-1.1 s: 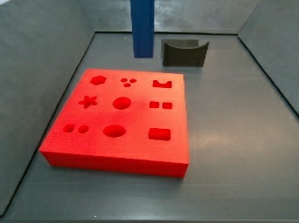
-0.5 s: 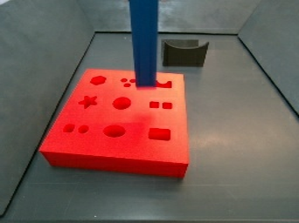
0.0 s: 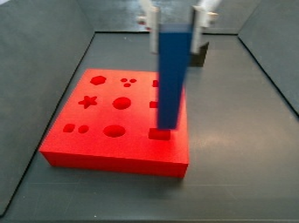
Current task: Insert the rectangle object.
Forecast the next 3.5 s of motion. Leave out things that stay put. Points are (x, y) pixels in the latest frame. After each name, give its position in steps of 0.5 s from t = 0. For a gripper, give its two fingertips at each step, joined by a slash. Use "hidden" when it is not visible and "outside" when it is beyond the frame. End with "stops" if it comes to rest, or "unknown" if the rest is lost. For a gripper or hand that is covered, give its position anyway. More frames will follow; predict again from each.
blue rectangular peg: (171, 78) (173, 87) (166, 89) (164, 93) (163, 94) (163, 92) (162, 95) (159, 110)
robot gripper: (156, 52)/(193, 53) (158, 63)/(195, 65) (151, 65)/(187, 67) (149, 69)/(185, 70) (147, 70)/(182, 72) (148, 68)/(182, 69) (147, 70)/(181, 71) (145, 87)/(177, 89)

